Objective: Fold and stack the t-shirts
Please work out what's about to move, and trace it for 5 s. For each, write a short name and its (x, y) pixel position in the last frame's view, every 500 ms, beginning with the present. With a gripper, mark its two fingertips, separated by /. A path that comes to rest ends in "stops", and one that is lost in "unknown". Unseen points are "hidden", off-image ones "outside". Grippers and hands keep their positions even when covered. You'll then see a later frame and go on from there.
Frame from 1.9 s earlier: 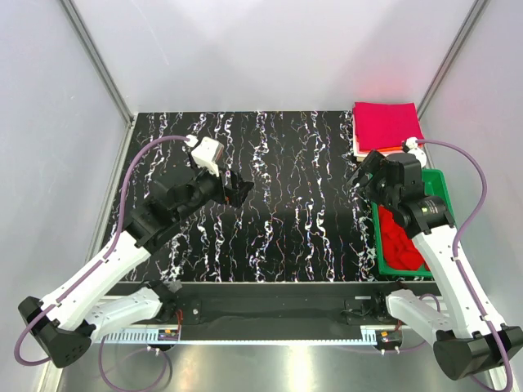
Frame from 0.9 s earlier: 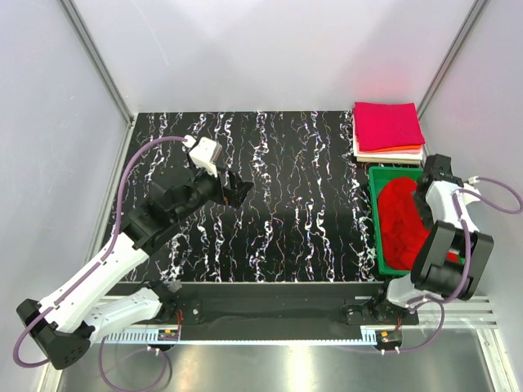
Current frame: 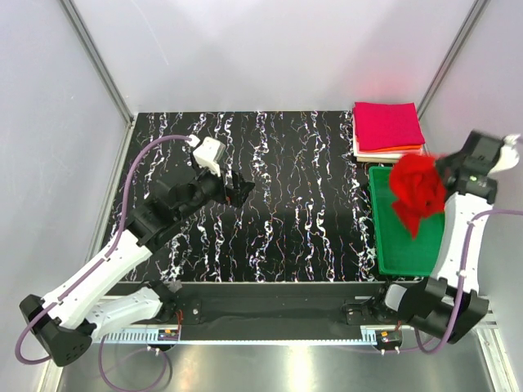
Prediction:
red t-shirt: (418, 189) (367, 123) (297, 185) (267, 212) (267, 212) (268, 210) (277, 183) (286, 167) (292, 200) stops
robot's left gripper: (225, 171)/(251, 182) (219, 169)/(246, 179) (207, 185)/(235, 189) (232, 223)/(255, 222) (231, 236)/(251, 235) (241, 235)/(241, 235) (234, 207)/(234, 207) (223, 139)/(223, 139) (218, 222)/(229, 219) (229, 226)/(239, 223) (236, 221)/(245, 218)
robot's right gripper: (442, 164)/(442, 164) (385, 99)/(385, 99) (292, 170)/(304, 176) (321, 198)/(331, 205) (315, 195)/(322, 205) (308, 199)/(312, 208) (329, 188)/(329, 188) (378, 131)/(378, 131) (361, 212)/(361, 212) (365, 206)/(365, 206) (365, 206)/(365, 206)

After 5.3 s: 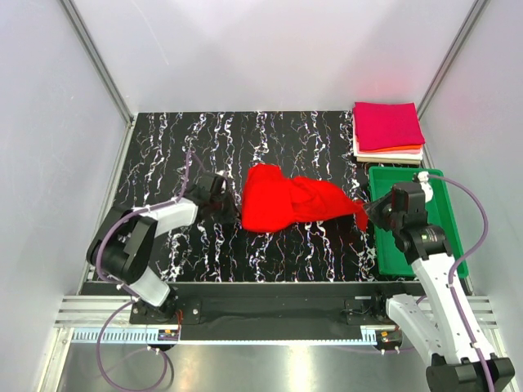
red t-shirt: (292, 199) (280, 180) (278, 190) (274, 175) (256, 170) (240, 189) (238, 186) (236, 189) (232, 198) stops
robot's left gripper: (242, 218)/(242, 218) (176, 113)/(176, 113) (177, 145)/(177, 145) (170, 106)/(170, 106) (176, 188)/(176, 188) (146, 148)/(146, 148) (208, 244)/(208, 244) (205, 253)/(213, 248) (161, 218)/(178, 212) (164, 224)/(181, 218) (188, 232)/(201, 227)
robot's right gripper: (366, 205)/(366, 205) (399, 131)/(399, 131) (389, 165)/(389, 165) (368, 118)/(368, 118) (342, 167)/(342, 167) (309, 107)/(309, 107) (330, 123)/(337, 129) (241, 177)/(252, 182) (216, 214)/(225, 218) (206, 218)/(215, 222) (243, 168)/(250, 172)

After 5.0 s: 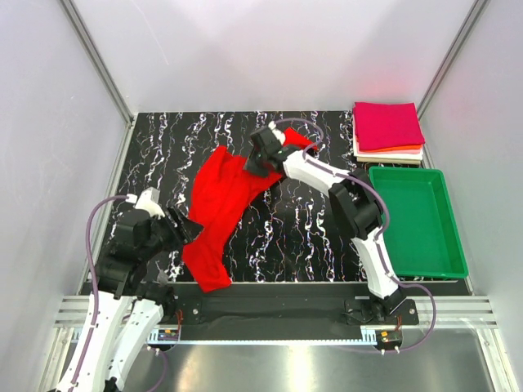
red t-shirt: (232, 198) (232, 198) (232, 198) (233, 199) (253, 202) (271, 208) (274, 212) (286, 189) (291, 167) (275, 190) (275, 192)
robot's left gripper: (188, 232)/(201, 227) (192, 229)/(205, 224) (192, 229)/(205, 224) (197, 230)/(209, 224) (203, 232)/(215, 226) (207, 259)/(220, 253) (194, 254)/(212, 247) (209, 220)/(209, 220) (183, 124)/(183, 124) (206, 216)/(206, 216) (189, 203)/(202, 199)
robot's right gripper: (243, 168)/(250, 172) (230, 154)/(237, 157) (233, 159)/(242, 162) (239, 159)/(239, 159) (325, 153)/(325, 153) (355, 198)/(355, 198) (358, 202)/(358, 202) (348, 165)/(348, 165) (365, 68)/(365, 68) (367, 189)/(367, 189) (367, 182)/(367, 182)

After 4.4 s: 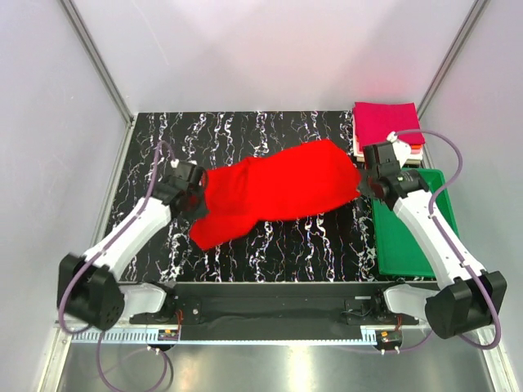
red t-shirt: (275, 189) (275, 192) (275, 194) (275, 194) (274, 182) (272, 172) (271, 215) (267, 183) (257, 98) (245, 140) (263, 196)
robot's left gripper: (203, 216)/(203, 216) (194, 200)/(207, 197) (187, 226)/(198, 222) (193, 228)/(199, 225) (188, 185)/(188, 185) (112, 127)/(112, 127) (103, 133)/(103, 133) (158, 69)/(158, 69) (105, 35)/(105, 35) (159, 195)/(159, 195) (158, 226)/(158, 226)
robot's right gripper: (367, 188)/(367, 188) (367, 182)/(367, 182) (362, 181)/(362, 181) (361, 180)/(361, 180) (363, 172)/(363, 172) (391, 139)/(391, 139) (429, 153)/(429, 153) (343, 77)/(343, 77) (389, 32)/(389, 32) (352, 172)/(352, 172) (347, 221)/(347, 221)

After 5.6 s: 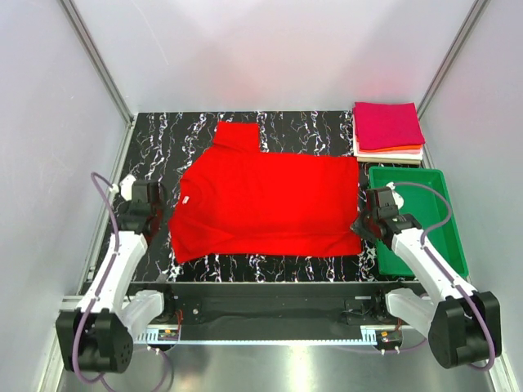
robot's left gripper: (167, 213)/(167, 213) (168, 196)/(168, 196) (171, 197)/(171, 197) (174, 195)/(174, 195) (175, 194)/(175, 194) (175, 193)/(175, 193) (188, 175)/(188, 175) (207, 167)/(207, 167) (220, 166)/(221, 166) (195, 163)/(204, 161) (189, 219)/(190, 218)
robot's right gripper: (353, 229)/(353, 229) (354, 228)/(354, 228) (355, 225)/(355, 225) (357, 222)/(357, 222) (356, 218)/(356, 218) (353, 213)/(358, 216) (351, 208)/(356, 211) (349, 207)/(354, 210) (349, 205)/(354, 208) (328, 217)/(330, 219) (322, 230)/(323, 230)

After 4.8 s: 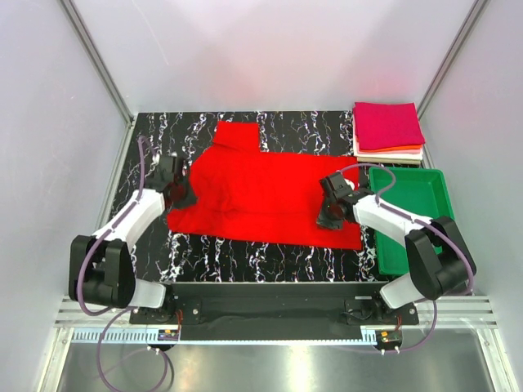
robot's left gripper: (192, 204)/(195, 203) (180, 223)/(180, 223) (170, 216)/(175, 213) (198, 206)/(207, 202) (203, 210)/(210, 207) (206, 204)/(211, 202) (211, 203)/(211, 203) (225, 185)/(225, 185) (247, 182)/(247, 182) (249, 172)/(255, 173) (222, 176)/(229, 175)
robot's right gripper: (319, 226)/(319, 226) (325, 234)/(326, 234) (328, 238)/(329, 238) (328, 234)/(329, 235) (328, 231)/(329, 231) (328, 231)/(330, 231) (328, 230)/(330, 230) (329, 229)/(330, 229) (329, 229)/(331, 230) (328, 226)/(330, 227) (323, 226)/(325, 226)

